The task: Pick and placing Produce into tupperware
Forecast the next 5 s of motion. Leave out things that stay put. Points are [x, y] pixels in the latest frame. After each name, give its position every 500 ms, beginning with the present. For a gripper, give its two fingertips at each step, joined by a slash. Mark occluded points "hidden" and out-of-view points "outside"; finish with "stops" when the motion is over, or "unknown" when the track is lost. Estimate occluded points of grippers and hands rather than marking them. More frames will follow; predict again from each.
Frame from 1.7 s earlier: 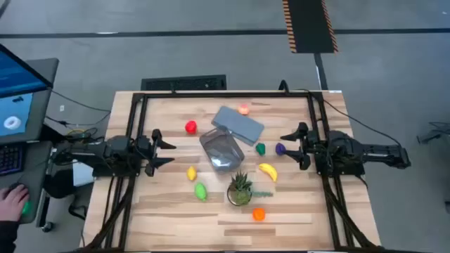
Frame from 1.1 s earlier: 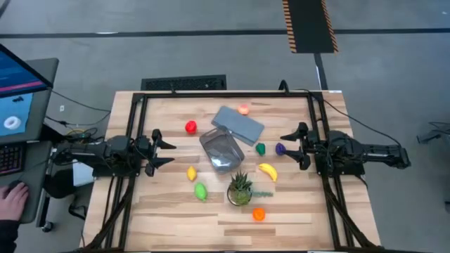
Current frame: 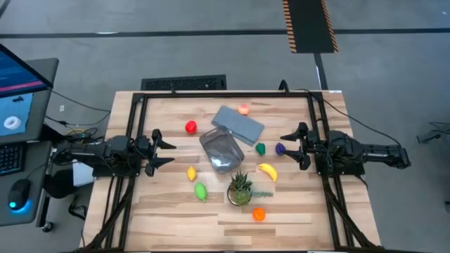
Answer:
robot's left gripper: [176, 149]/[175, 159] [176, 149]/[175, 159] [176, 149]/[175, 159] [176, 149]/[175, 159] [176, 149]/[175, 159] [176, 149]/[175, 159] [174, 138]/[172, 147] [170, 131]/[168, 139] [170, 130]/[168, 135] [174, 135]/[174, 140] [174, 140]/[175, 146]
robot's right gripper: [281, 151]/[280, 138] [281, 151]/[280, 138] [281, 151]/[280, 138] [281, 151]/[280, 138] [281, 151]/[280, 138] [281, 151]/[280, 138] [291, 136]/[285, 131] [289, 131]/[284, 128] [288, 129]/[285, 126] [286, 131]/[283, 128] [287, 133]/[283, 129]

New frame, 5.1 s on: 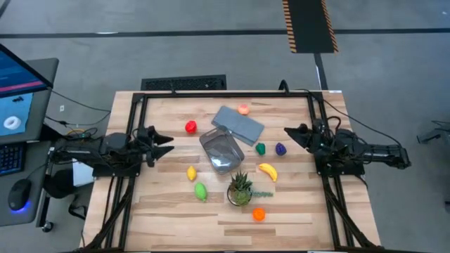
robot's left gripper: [174, 140]/[174, 147] [173, 119]/[179, 129] [169, 119]/[173, 129] [176, 124]/[179, 132] [179, 114]/[183, 127] [186, 116]/[189, 128] [190, 118]/[193, 129] [191, 120]/[194, 131] stops
robot's right gripper: [288, 133]/[284, 129] [276, 131]/[277, 121] [287, 123]/[293, 112] [288, 128]/[293, 117] stops

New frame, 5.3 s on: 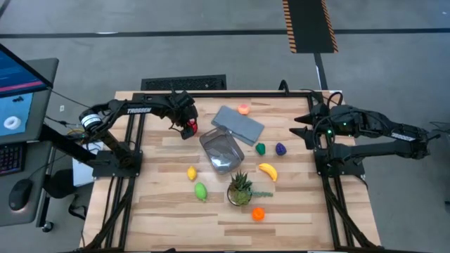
red apple: [192, 127] [191, 126] [190, 125] [188, 122] [188, 132] [197, 138] [206, 143] [213, 146] [217, 144] [221, 145] [220, 140]
robot's left gripper: [190, 124]/[193, 132] [190, 124]/[193, 132] [188, 120]/[191, 128] [186, 119]/[189, 128] [187, 129]/[190, 138] [194, 138]/[195, 147] [204, 142]/[205, 152] [214, 143]/[215, 153] [215, 139]/[217, 149] [220, 141]/[222, 151] [218, 135]/[222, 144]

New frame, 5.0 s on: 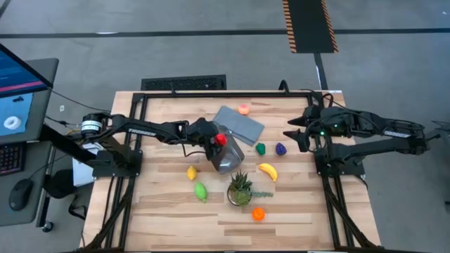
red apple: [220, 140] [222, 142] [222, 143] [221, 145] [221, 152] stops
robot's left gripper: [218, 135]/[222, 144] [219, 138]/[223, 146] [220, 139]/[223, 148] [219, 139]/[223, 149] [220, 140]/[224, 150] [221, 142]/[225, 152] [216, 137]/[218, 148] [205, 125]/[209, 136] [191, 120]/[197, 131] [187, 122]/[193, 132] [184, 123]/[191, 133]
robot's right gripper: [283, 133]/[288, 122] [281, 135]/[286, 124] [281, 137]/[285, 126] [281, 137]/[285, 126] [281, 137]/[285, 126] [284, 138]/[289, 127] [286, 137]/[291, 126] [282, 132]/[290, 123] [271, 119]/[278, 114] [256, 112]/[264, 106] [248, 107]/[256, 102]

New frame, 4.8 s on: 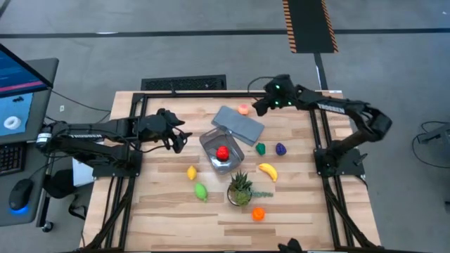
robot's right gripper: [252, 106]/[260, 101] [243, 106]/[251, 101] [239, 107]/[247, 101] [240, 106]/[250, 100] [237, 111]/[246, 107] [239, 106]/[249, 104] [240, 110]/[247, 107] [235, 104]/[243, 100] [236, 101]/[248, 96] stops

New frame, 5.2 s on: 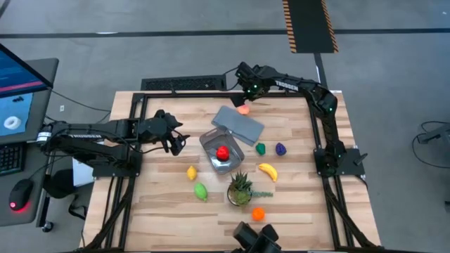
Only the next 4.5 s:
robot's right gripper: [238, 105]/[249, 101] [238, 106]/[249, 102] [238, 116]/[249, 112] [236, 109]/[247, 106] [235, 107]/[246, 104] [235, 107]/[247, 104] [235, 107]/[246, 104] [236, 107]/[247, 104] [239, 108]/[250, 105] [240, 109]/[251, 106]

